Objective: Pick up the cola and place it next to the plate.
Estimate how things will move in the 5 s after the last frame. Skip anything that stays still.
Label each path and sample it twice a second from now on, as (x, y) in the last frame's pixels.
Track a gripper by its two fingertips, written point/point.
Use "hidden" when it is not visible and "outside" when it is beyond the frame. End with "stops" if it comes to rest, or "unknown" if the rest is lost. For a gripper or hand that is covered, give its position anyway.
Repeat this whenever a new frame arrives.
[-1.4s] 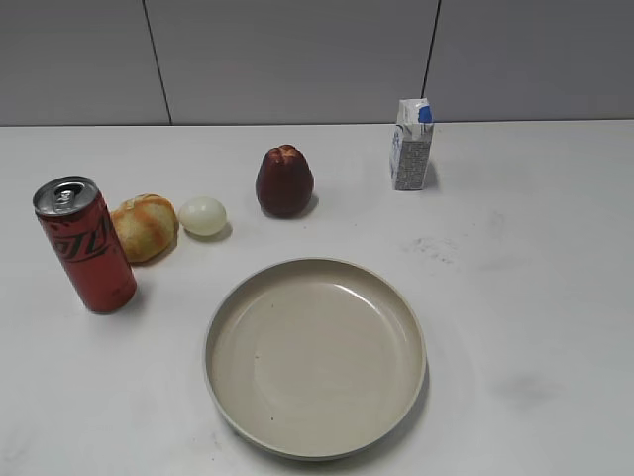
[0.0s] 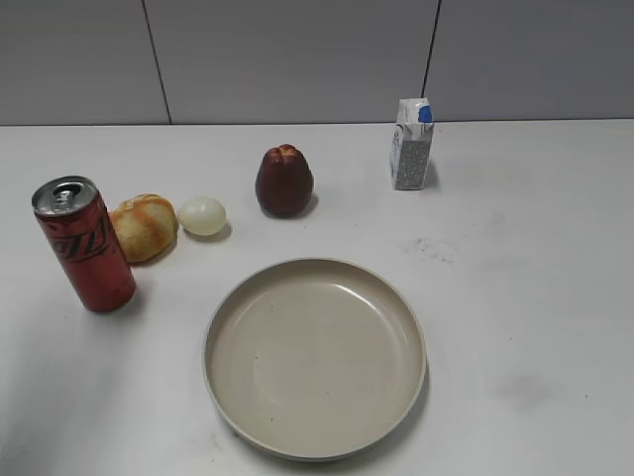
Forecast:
red cola can: (86, 245) (86, 245) (86, 245) (83, 246) (75, 249) (109, 175) (301, 179) (436, 232) (452, 271) (462, 293) (464, 295)
robot's left gripper: outside (7, 167)/(73, 179) (37, 188)/(99, 202) (52, 208)/(106, 221) (53, 216)/(98, 226) (77, 126)/(124, 134) (278, 122)/(323, 140) (426, 174)/(475, 201) (460, 226)/(506, 262) (455, 248)/(499, 283) (469, 212)/(530, 257)

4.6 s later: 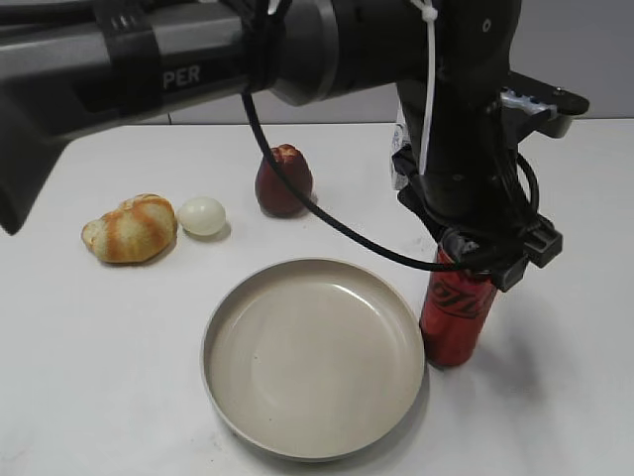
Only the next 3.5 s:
robot's left gripper: (455, 244)/(506, 286) (480, 147)/(549, 187) outside outside outside outside stops

